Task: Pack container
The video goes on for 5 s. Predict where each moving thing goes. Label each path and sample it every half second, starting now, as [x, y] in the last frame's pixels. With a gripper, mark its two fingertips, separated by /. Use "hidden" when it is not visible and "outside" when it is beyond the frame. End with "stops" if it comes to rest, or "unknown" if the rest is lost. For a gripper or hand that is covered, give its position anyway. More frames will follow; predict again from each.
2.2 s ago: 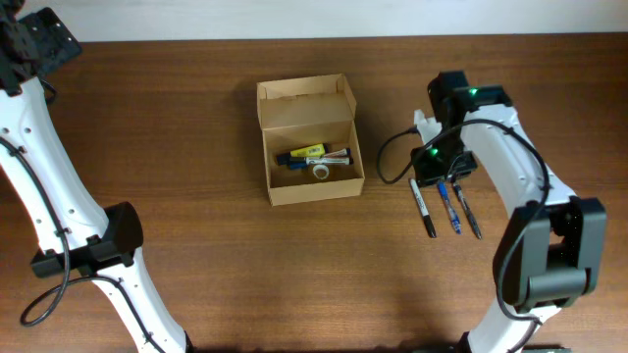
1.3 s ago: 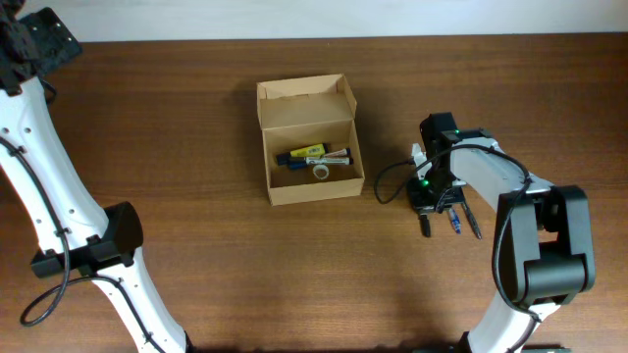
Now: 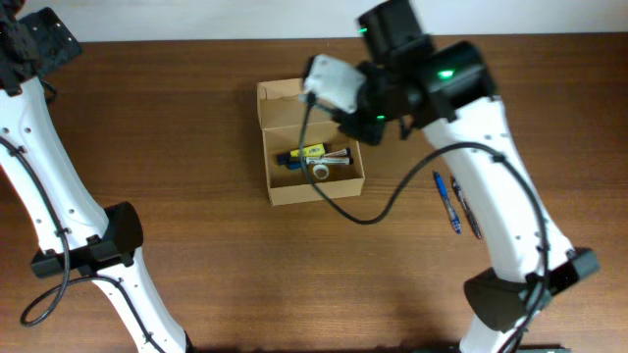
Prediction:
robot's right gripper: [332, 115]/[332, 115] [313, 138]/[313, 138] [309, 166]/[309, 163] [318, 165]/[325, 144] [439, 106]/[470, 86] [455, 169]/[478, 167] [434, 213]/[453, 212] [437, 209]/[452, 208] [435, 208]/[451, 206] [436, 207]/[446, 205] [438, 213]/[438, 213]

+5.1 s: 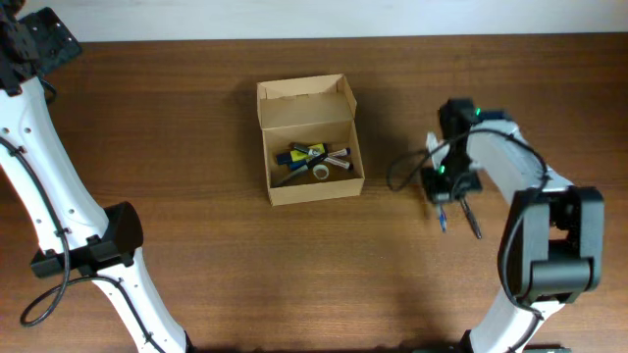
blue pen: [437, 199] [380, 172] [324, 144] [307, 141] [311, 154] [313, 160] stops
robot's right gripper: [436, 201]/[436, 201] [382, 84]/[382, 84] [305, 125]/[305, 124] [318, 144]/[318, 143] [316, 157]/[316, 157] [318, 162]/[322, 144] [422, 82]/[446, 59] [472, 175]/[498, 170] [458, 211]/[477, 209] [461, 209]/[472, 208] [467, 212]/[468, 212]

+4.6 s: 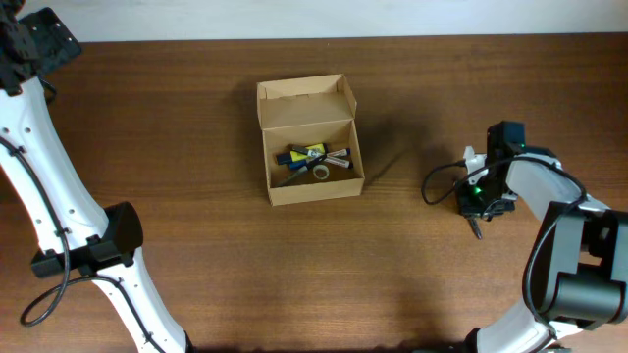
black pen: [466, 208] [464, 207] hidden hidden [310, 144] [305, 151] stops
robot's left gripper: outside/[55, 44] outside/[55, 44] outside/[55, 44] outside/[55, 44] outside/[55, 44] outside/[55, 44] outside/[55, 44] outside/[55, 44] [15, 53]/[69, 17] [137, 47]/[137, 47] [220, 106]/[220, 106]
robot's right gripper: [462, 212]/[473, 212] [464, 212]/[464, 212] [446, 93]/[446, 93] [313, 126]/[313, 125] [314, 155]/[314, 155] [306, 149]/[306, 149] [310, 163]/[316, 144] [315, 95]/[329, 73] [425, 47]/[426, 46] [436, 81]/[436, 81] [393, 106]/[393, 106]

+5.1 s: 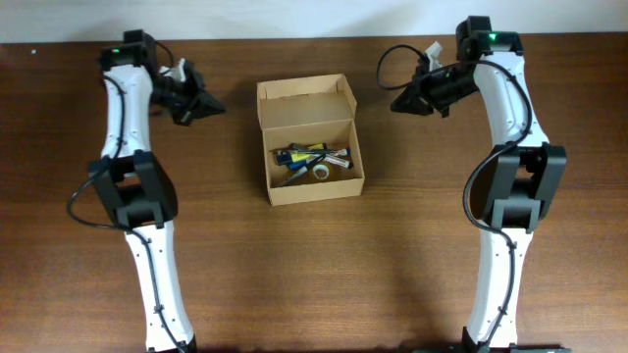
cardboard box with hinged lid: [310, 140] [310, 139] [310, 135] [308, 126] [303, 134] [305, 148] [307, 157] stops
robot's left gripper: [229, 107]/[229, 107] [268, 114]/[268, 114] [270, 98]/[270, 98] [273, 70]/[273, 70] [273, 40]/[273, 40] [271, 76]/[271, 76] [260, 59]/[260, 59] [238, 104]/[238, 104] [248, 116]/[248, 116] [262, 150]/[262, 150] [263, 160]/[263, 160]
robot's right gripper: [391, 107]/[391, 107] [372, 116]/[372, 116] [349, 109]/[349, 109] [343, 93]/[343, 93] [328, 77]/[328, 77] [336, 81]/[336, 81] [344, 77]/[344, 77] [339, 89]/[339, 89] [342, 131]/[342, 131] [358, 153]/[358, 153] [355, 158]/[355, 158]

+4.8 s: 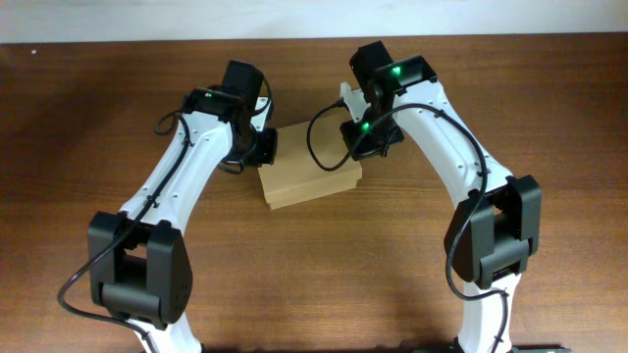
robot's left gripper: [263, 159]/[263, 159] [263, 161]/[263, 161] [237, 96]/[238, 96] [127, 13]/[150, 9] [70, 11]/outside [81, 46]/[153, 34] [87, 70]/[157, 58] stops
robot's right gripper: [355, 155]/[355, 155] [355, 158]/[355, 158] [375, 84]/[375, 84] outside outside outside [475, 16]/outside [515, 117]/[608, 93] [456, 215]/[518, 202] [435, 216]/[489, 205] [427, 223]/[478, 213]

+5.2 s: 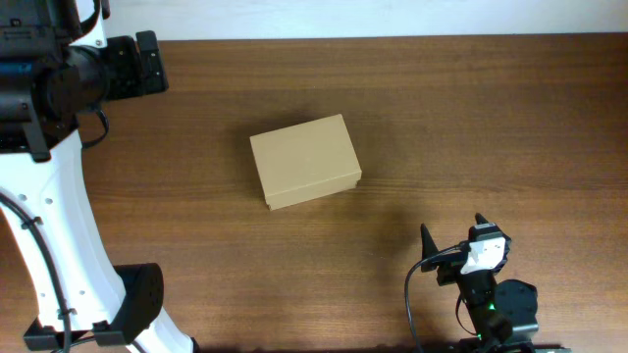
robot's left gripper: [87, 70]/[157, 58] [87, 70]/[157, 58] [86, 71]/[157, 58] [47, 146]/[128, 128] [66, 196]/[137, 176] [112, 210]/[171, 195] [128, 219]/[183, 205] [139, 226]/[191, 213] stops

